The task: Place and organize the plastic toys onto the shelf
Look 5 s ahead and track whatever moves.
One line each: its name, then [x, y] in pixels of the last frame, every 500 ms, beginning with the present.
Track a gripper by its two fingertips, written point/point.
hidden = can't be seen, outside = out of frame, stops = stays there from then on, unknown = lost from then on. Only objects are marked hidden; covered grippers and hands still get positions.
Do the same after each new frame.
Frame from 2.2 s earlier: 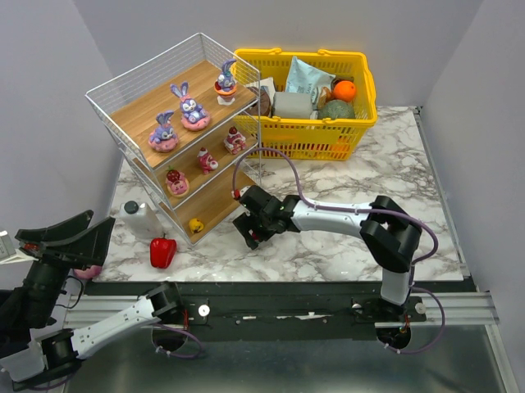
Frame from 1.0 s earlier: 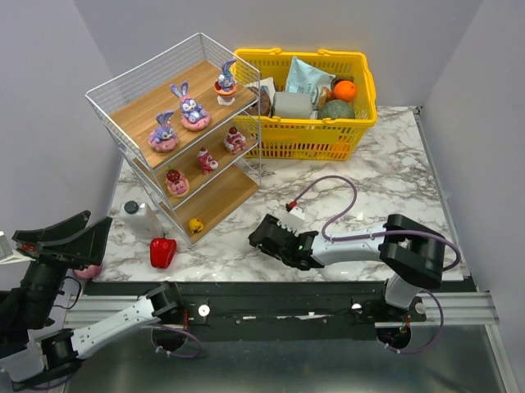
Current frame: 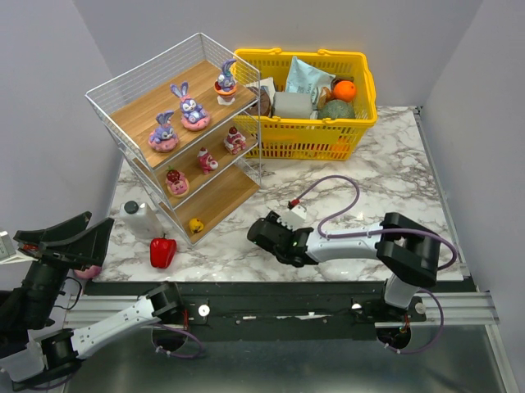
small red-haired figurine: hidden hidden [235, 214] [225, 211] [220, 209] [218, 207] [217, 207] [217, 207] hidden [217, 207] [217, 207]
robot's right gripper: [254, 230]/[264, 237] [252, 227]/[258, 231] [238, 213]/[244, 213] [225, 209]/[231, 209] [220, 209]/[226, 208] [217, 207]/[223, 206] [216, 207]/[222, 206] [215, 207]/[224, 206] [211, 207]/[228, 205] [236, 197]/[258, 198] [332, 214]/[350, 229]

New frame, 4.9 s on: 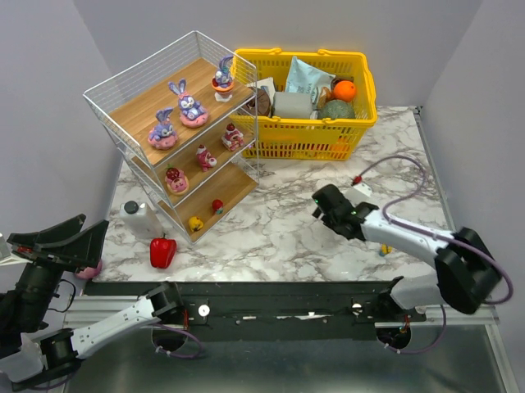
small yellow-haired figurine in blue: [385, 251] hidden [401, 262] [401, 261] [400, 262] [401, 262] [403, 259] [400, 263] [399, 265] hidden hidden
robot's left gripper: [82, 215]/[103, 220] [84, 214]/[105, 219] [86, 212]/[108, 217] [97, 210]/[120, 215] [134, 207]/[159, 211] [136, 206]/[160, 210] [139, 204]/[164, 209] [142, 204]/[166, 209] [156, 203]/[180, 210] [156, 203]/[181, 209] [150, 202]/[175, 207]
robot's right gripper: [320, 211]/[339, 224] [363, 226]/[376, 247] [369, 233]/[381, 255] [386, 221]/[398, 244] [396, 232]/[409, 256] [400, 241]/[407, 262] [406, 242]/[409, 254] [394, 244]/[394, 244] [394, 228]/[400, 241] [390, 236]/[395, 259] [392, 250]/[390, 272]

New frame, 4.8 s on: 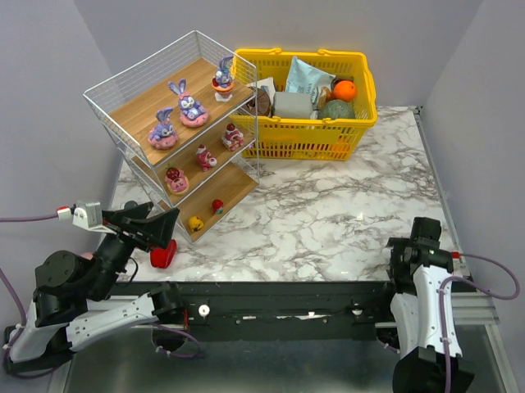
small yellow-haired figurine in blue: hidden hidden [394, 253] [368, 223] [305, 213] [260, 213] [243, 215] [236, 223] stops
robot's left gripper: [152, 203]/[176, 208] [146, 202]/[171, 206] [141, 203]/[166, 208] [170, 208]/[191, 223] [227, 226]/[243, 245] [237, 234]/[250, 251] [236, 229]/[245, 243] [239, 229]/[245, 238] [240, 231]/[243, 236] stops
robot's right gripper: [389, 249]/[389, 271] [395, 252]/[392, 271] [399, 259]/[399, 259] [375, 217]/[375, 217] [306, 217]/[306, 217] [258, 214]/[258, 214] [243, 221]/[243, 221] [238, 230]/[238, 230] [236, 230]/[237, 228] [230, 230]/[239, 217] [229, 229]/[236, 220]

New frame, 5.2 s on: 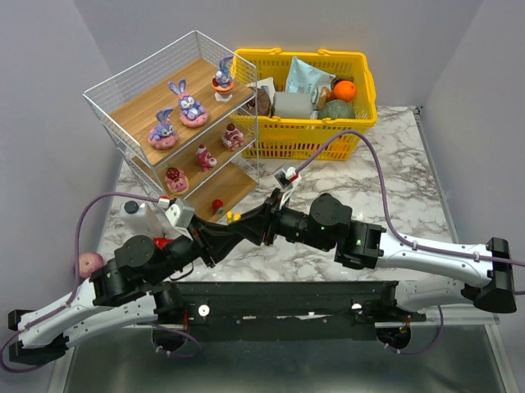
small yellow-haired figurine in blue: [233, 219] [241, 211] [245, 204] [243, 205] [247, 216] [249, 225] [247, 226] [236, 222] [232, 219] stops
robot's left gripper: [240, 229]/[244, 233] [223, 223]/[240, 240] [189, 221]/[206, 235] [186, 223]/[204, 237] [189, 224]/[209, 237] [189, 223]/[209, 236] [187, 220]/[208, 233] [187, 219]/[209, 231] [188, 217]/[212, 230] stops
robot's right gripper: [229, 224]/[234, 219] [236, 216]/[241, 212] [238, 210]/[244, 206] [236, 202]/[242, 199] [245, 225]/[250, 223] [245, 228]/[250, 225] [244, 230]/[249, 226] [231, 225]/[236, 221] [227, 221]/[231, 218] [229, 226]/[236, 221] [233, 228]/[239, 224]

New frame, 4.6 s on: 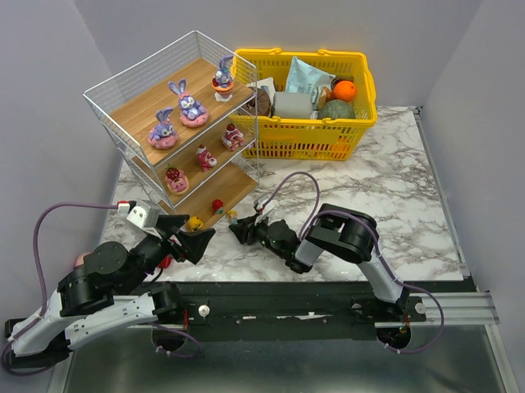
robot's left gripper: [189, 216]/[213, 229] [188, 215]/[212, 228] [184, 208]/[209, 222] [186, 207]/[210, 218] [175, 208]/[198, 215] [168, 207]/[192, 213] [164, 208]/[188, 213] [162, 209]/[186, 213] [160, 208]/[185, 212] [158, 208]/[183, 211] [169, 211]/[193, 216]
robot's right gripper: [229, 226]/[236, 221] [233, 229]/[242, 222] [230, 205]/[242, 209] [250, 218]/[252, 225] [232, 217]/[234, 223] [233, 221]/[235, 226] [232, 218]/[234, 223] [231, 220]/[232, 225] [234, 228]/[236, 233] [232, 229]/[232, 229] [243, 228]/[243, 228]

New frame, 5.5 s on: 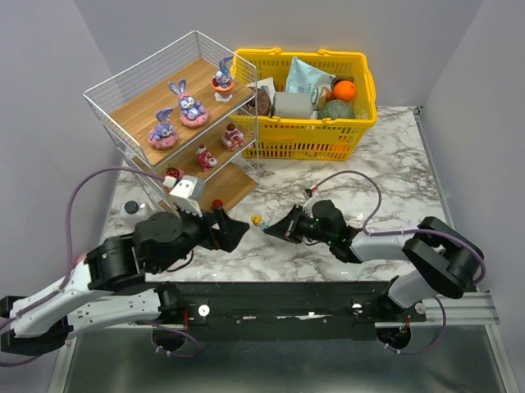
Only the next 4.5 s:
small yellow-haired figurine in blue: [259, 223] hidden [287, 231] [287, 231] [287, 231] hidden hidden hidden hidden hidden
robot's left gripper: [222, 216]/[248, 224] [265, 221]/[293, 231] [268, 218]/[289, 223] [273, 225]/[289, 230] [278, 228]/[287, 231] [270, 229]/[279, 234] [267, 232]/[275, 237] [264, 232]/[271, 237] [259, 222]/[266, 228] [248, 191]/[254, 196]
robot's right gripper: [265, 230]/[265, 230] [286, 233]/[286, 233] [291, 236]/[291, 236] [291, 236]/[291, 236] [291, 237]/[291, 237] [309, 230]/[324, 236] [314, 239]/[333, 251] [316, 240]/[334, 253] [317, 242]/[335, 256] [318, 243]/[335, 257]

